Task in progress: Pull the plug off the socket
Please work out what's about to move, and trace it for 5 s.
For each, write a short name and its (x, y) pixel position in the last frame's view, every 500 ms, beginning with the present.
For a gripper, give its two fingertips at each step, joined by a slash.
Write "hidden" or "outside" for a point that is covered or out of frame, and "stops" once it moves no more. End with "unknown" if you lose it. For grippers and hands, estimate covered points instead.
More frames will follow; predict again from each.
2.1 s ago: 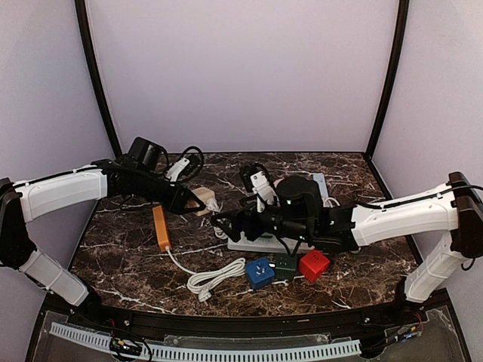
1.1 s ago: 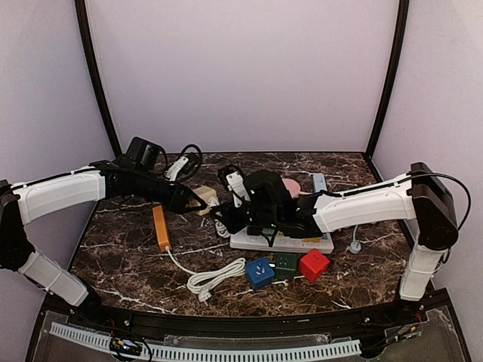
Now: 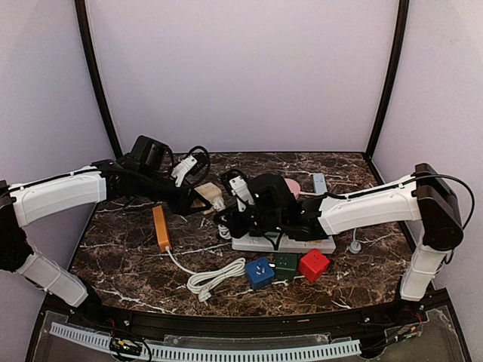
beige cube socket: (208, 197) (206, 196) (202, 196) (196, 194) (190, 196) (183, 207) (179, 217) stops
white plug with bundled cord: (219, 204) (216, 202) (214, 200) (219, 201) (225, 200) (227, 193) (228, 190) (226, 194) (212, 212) (184, 251) (184, 251)
white power strip: (284, 241) (282, 241) (279, 240) (282, 241) (288, 240) (289, 237) (290, 235) (289, 236) (284, 239) (273, 244) (273, 244)
yellow cube adapter: hidden hidden hidden hidden (317, 231) (319, 228) (321, 227) (319, 229) (313, 230) (302, 233) (301, 232)
black plug adapter: (255, 229) (254, 229) (252, 228) (254, 228) (260, 227) (262, 222) (264, 220) (263, 223) (255, 228) (242, 235) (242, 235)
mint green plug adapter: (270, 230) (269, 230) (266, 229) (269, 229) (275, 227) (277, 224) (279, 222) (278, 225) (270, 229) (257, 235) (257, 235)
left gripper: (211, 207)/(209, 193) (209, 204)/(207, 192) (205, 202)/(203, 191) (199, 201)/(197, 189) (193, 203)/(191, 191) (188, 213)/(186, 202) (185, 223)/(183, 211) (184, 227)/(184, 214) (175, 219)/(180, 207) (173, 212)/(182, 201) (199, 209)/(208, 202)
right gripper: (214, 219)/(223, 210) (212, 217)/(221, 209) (210, 215)/(220, 207) (214, 216)/(224, 208) (221, 214)/(230, 207) (223, 209)/(232, 201) (224, 206)/(233, 197) (222, 210)/(231, 201) (210, 215)/(219, 206) (198, 219)/(204, 210) (249, 217)/(247, 206)

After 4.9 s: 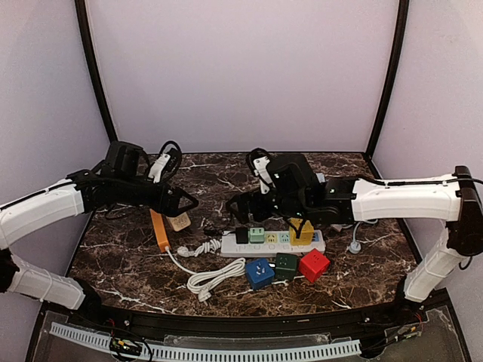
white plug with bundled cord: (184, 251) (184, 251) (184, 251) (180, 257) (172, 266) (166, 274) (164, 276) stops
white power strip: (273, 244) (273, 244) (273, 244) (268, 244) (261, 246) (253, 249) (250, 248) stops
yellow cube adapter: (301, 232) (301, 232) (301, 232) (295, 230) (286, 229) (278, 228) (275, 227) stops
black plug adapter: (242, 235) (242, 235) (242, 235) (237, 236) (230, 241) (224, 246) (222, 246) stops
mint green plug adapter: (257, 235) (257, 235) (257, 235) (252, 235) (245, 238) (238, 242) (235, 242) stops
orange power strip: (160, 229) (160, 229) (160, 229) (159, 229) (154, 235) (150, 242) (148, 244) stops
coiled white cable: (214, 278) (214, 278) (214, 278) (214, 278) (211, 281) (207, 284) stops
left gripper: (189, 210)/(198, 202) (220, 208)/(230, 203) (222, 218)/(232, 213) (224, 225)/(234, 220) (223, 239)/(233, 233) (223, 252)/(232, 246) stops
right gripper: (229, 210)/(229, 201) (289, 233)/(288, 218) (291, 241)/(291, 223) (288, 237)/(288, 221) (280, 236)/(281, 220) (273, 235)/(275, 219) (269, 234)/(272, 219) (269, 234)/(272, 218) (269, 236)/(272, 219) (267, 236)/(269, 219) (269, 232)/(273, 216)

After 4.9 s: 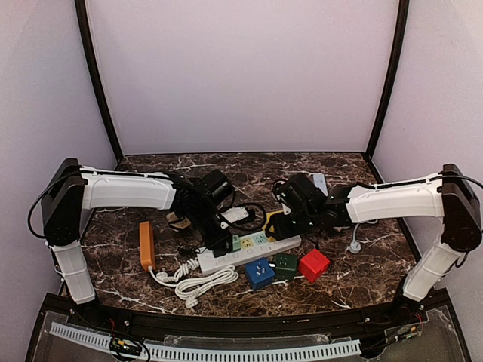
yellow cube adapter: (275, 225) (275, 223) (278, 210) (301, 204) (310, 206) (305, 207) (300, 201) stops
left gripper: (220, 253)/(231, 247) (220, 253)/(231, 247) (220, 253)/(231, 247) (221, 253)/(233, 247) (222, 252)/(240, 245) (219, 245)/(237, 237) (218, 250)/(231, 244) stops
right gripper: (269, 232)/(272, 216) (269, 231)/(273, 215) (272, 218)/(277, 203) (294, 211)/(300, 196) (302, 213)/(306, 198) (299, 214)/(303, 198) (291, 211)/(294, 196) (269, 223)/(271, 210) (247, 234)/(247, 224) (237, 240)/(235, 230) (236, 240)/(234, 231)

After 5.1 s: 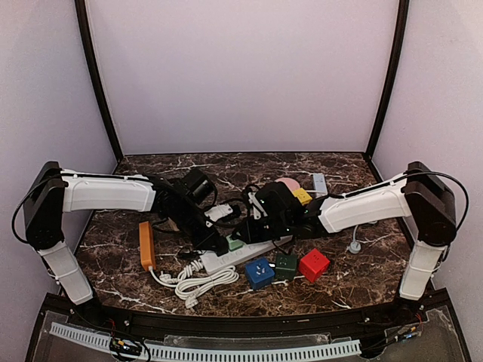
white plug with bundled cord: (165, 278) (164, 278) (164, 278) (162, 278) (162, 278) (162, 278) (162, 278) (162, 278) (161, 278) (157, 280) (155, 281)
white power strip: (251, 245) (249, 244) (248, 243) (247, 244) (246, 243) (246, 243) (245, 243) (245, 243) (245, 246) (244, 252) (244, 254)
black plug adapter: (221, 247) (219, 247) (219, 245) (217, 245) (216, 242) (216, 241) (213, 213) (211, 212) (208, 216) (188, 229) (188, 232)
mint green plug adapter: (235, 241) (233, 241) (232, 240) (230, 241) (230, 240) (230, 240) (230, 240) (230, 240) (229, 243) (228, 249) (226, 250)
left gripper: (219, 252)/(228, 245) (217, 252)/(226, 245) (216, 250)/(225, 243) (214, 250)/(223, 244) (213, 247)/(222, 240) (213, 245)/(222, 239) (211, 218)/(220, 212) (209, 217)/(218, 212) (208, 222)/(220, 218) (206, 220)/(219, 217) (203, 212)/(216, 208)
right gripper: (236, 241)/(233, 232) (236, 240)/(232, 231) (236, 238)/(232, 229) (235, 239)/(231, 230) (235, 239)/(231, 230) (235, 239)/(231, 230) (235, 239)/(231, 230) (235, 239)/(231, 230) (235, 242)/(230, 233) (228, 256)/(222, 247) (221, 259)/(215, 248)

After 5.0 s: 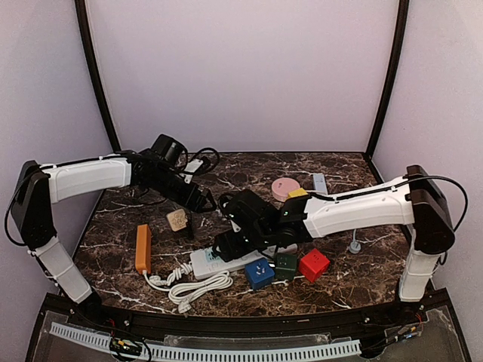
white plug with bundled cord: (155, 281) (155, 281) (175, 274) (172, 268) (168, 261) (165, 255) stops
white power strip: (244, 254) (244, 254) (260, 241) (257, 234) (254, 228) (251, 222) stops
black plug adapter: (189, 232) (185, 234) (184, 237) (187, 240) (191, 243) (194, 246) (194, 246) (194, 247) (194, 248) (197, 249) (195, 246)
mint green plug adapter: (226, 250) (226, 250) (244, 238) (243, 234) (242, 230) (241, 226) (241, 225) (241, 225) (241, 225) (243, 222) (251, 204)
left gripper: (203, 212)/(216, 207) (201, 217)/(214, 213) (207, 222)/(220, 219) (212, 225)/(219, 218) (217, 227)/(217, 217) (222, 230)/(215, 216) stops
right gripper: (221, 259)/(214, 248) (226, 262)/(218, 250) (244, 248)/(236, 238) (243, 244)/(235, 233) (242, 240)/(234, 228) (241, 236)/(233, 223) (241, 236)/(233, 223) (241, 237)/(233, 223) (241, 237)/(233, 223) (245, 232)/(238, 218) (253, 214)/(245, 200)

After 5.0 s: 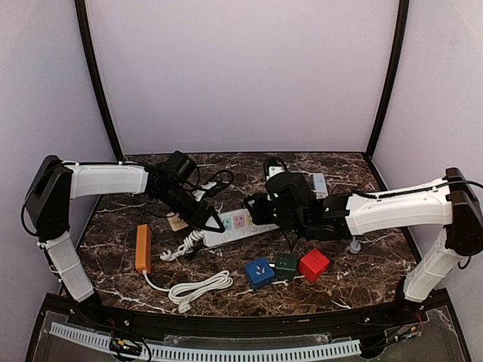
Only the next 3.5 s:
white plug with bundled cord: (166, 256) (169, 276) (173, 283) stops
white power strip: (251, 222) (243, 231) stops
black plug adapter: (195, 246) (206, 229) stops
mint green plug adapter: (251, 204) (273, 228) (286, 243) stops
left gripper: (224, 232)/(217, 216) (213, 234)/(221, 230) (204, 220)/(217, 215) (201, 212)/(214, 206) (165, 186)/(176, 176) (126, 198)/(133, 185) (121, 213)/(126, 198) (122, 216)/(128, 201)
right gripper: (253, 214)/(245, 200) (272, 237)/(265, 224) (273, 236)/(267, 225) (278, 227)/(272, 218) (304, 205)/(300, 196) (343, 196)/(337, 184) (361, 214)/(356, 200) (363, 220)/(358, 206)

